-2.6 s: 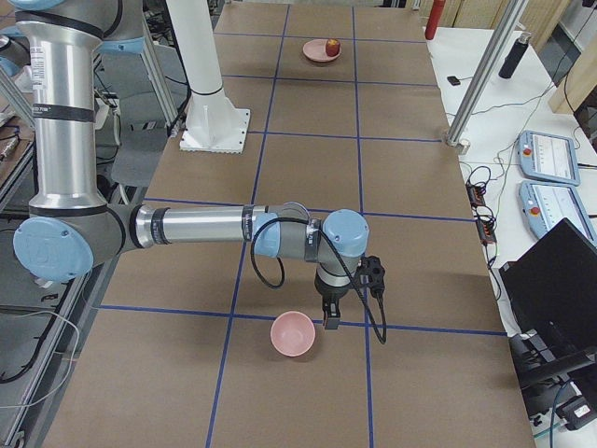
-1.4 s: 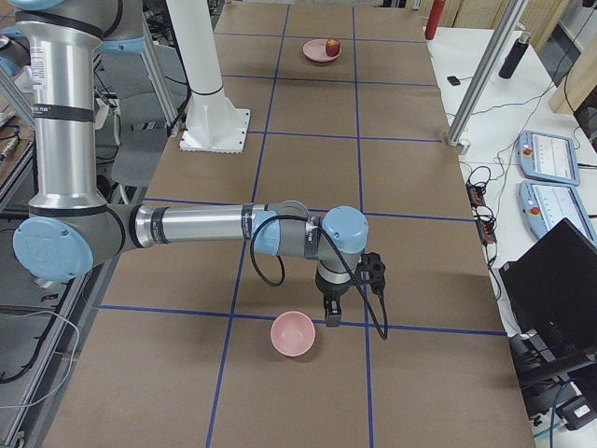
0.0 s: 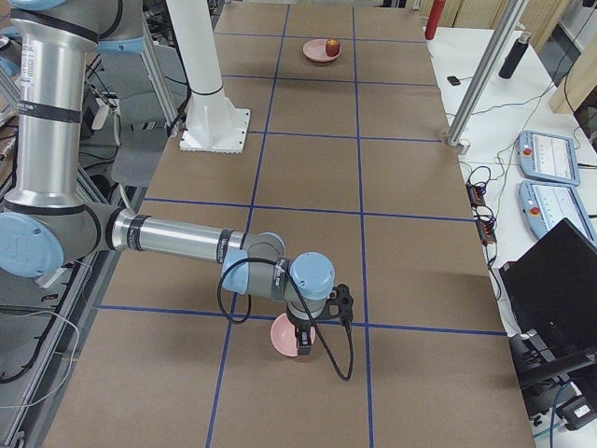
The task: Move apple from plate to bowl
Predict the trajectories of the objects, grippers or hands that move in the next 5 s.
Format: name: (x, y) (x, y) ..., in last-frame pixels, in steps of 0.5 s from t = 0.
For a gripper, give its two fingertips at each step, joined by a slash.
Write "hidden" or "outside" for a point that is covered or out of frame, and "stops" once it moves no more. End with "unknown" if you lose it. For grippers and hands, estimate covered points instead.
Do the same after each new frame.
pink bowl: (293, 333) hidden hidden hidden hidden hidden (309, 299) hidden hidden (359, 123) (342, 122)
robot's right gripper: (298, 311)/(301, 345) (294, 342)/(299, 377) (294, 337)/(298, 372) (291, 335)/(294, 368) (287, 338)/(291, 370) (286, 350)/(287, 362) (307, 317)/(307, 318) (355, 248)/(355, 249) (374, 170)/(374, 171) (347, 129)/(347, 130) (336, 129)/(336, 130)

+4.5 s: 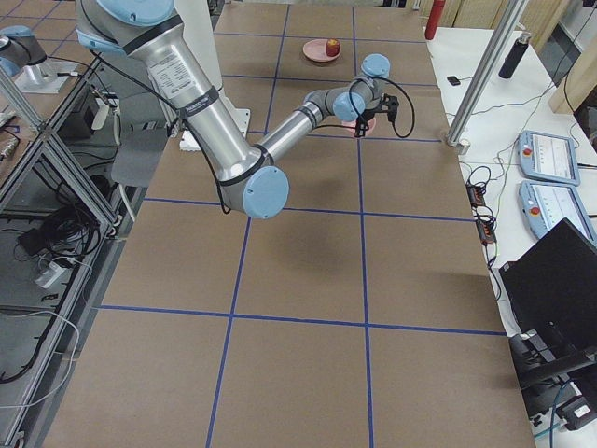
pink bowl: (359, 123) (343, 122) (336, 123) (336, 126) stops
robot's left gripper: outside outside outside outside outside outside (334, 5)/(335, 13) (338, 20)/(339, 29) (338, 28)/(338, 37) (336, 32)/(336, 40) (333, 34)/(333, 43)
robot's right gripper: (347, 129)/(347, 130) (336, 129)/(336, 130) (335, 133)/(335, 133) (334, 133)/(334, 135) (343, 125)/(344, 140) (367, 132)/(368, 150) (374, 136)/(377, 156) stops

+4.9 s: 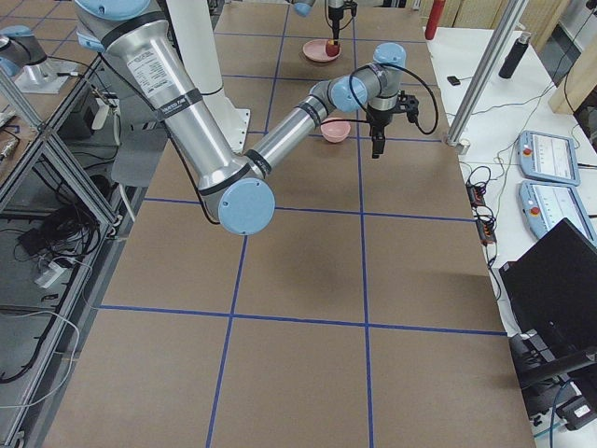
red apple: (332, 48) (332, 48) (332, 48) (333, 49) (338, 54) (342, 58) hidden hidden hidden hidden hidden
robot's left gripper: (334, 33)/(334, 42) (331, 38)/(330, 47) (330, 39)/(329, 49) (330, 39)/(330, 46) (334, 30)/(334, 37) (339, 57)/(342, 66) (342, 90)/(348, 99) (338, 108)/(344, 117) stops
robot's right gripper: (372, 137)/(375, 157) (372, 136)/(374, 156) (372, 136)/(375, 156) (372, 136)/(375, 156) (372, 137)/(375, 157) (372, 138)/(374, 159) (371, 149)/(375, 170) (371, 155)/(375, 176) stops

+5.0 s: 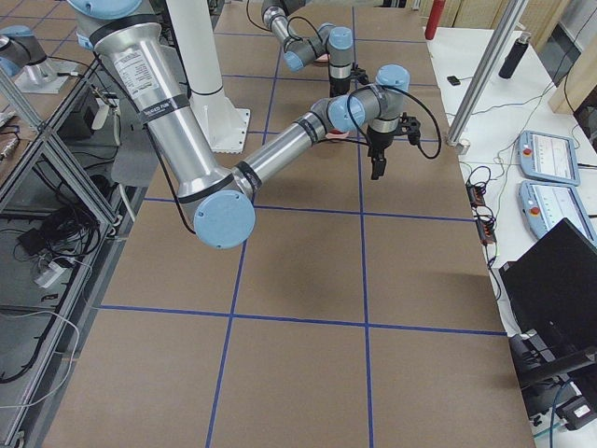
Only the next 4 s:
robot's left gripper: (334, 110)/(342, 121) (336, 88)/(341, 97) (346, 42)/(345, 54) (358, 6)/(355, 19) outside/(351, 9) outside outside stops
robot's right gripper: (370, 157)/(374, 178) (379, 168)/(384, 189) (391, 190)/(395, 215) (392, 233)/(397, 262) (376, 267)/(378, 300) (369, 287)/(371, 320) (363, 282)/(365, 315) (360, 262)/(359, 293) (354, 270)/(352, 301)

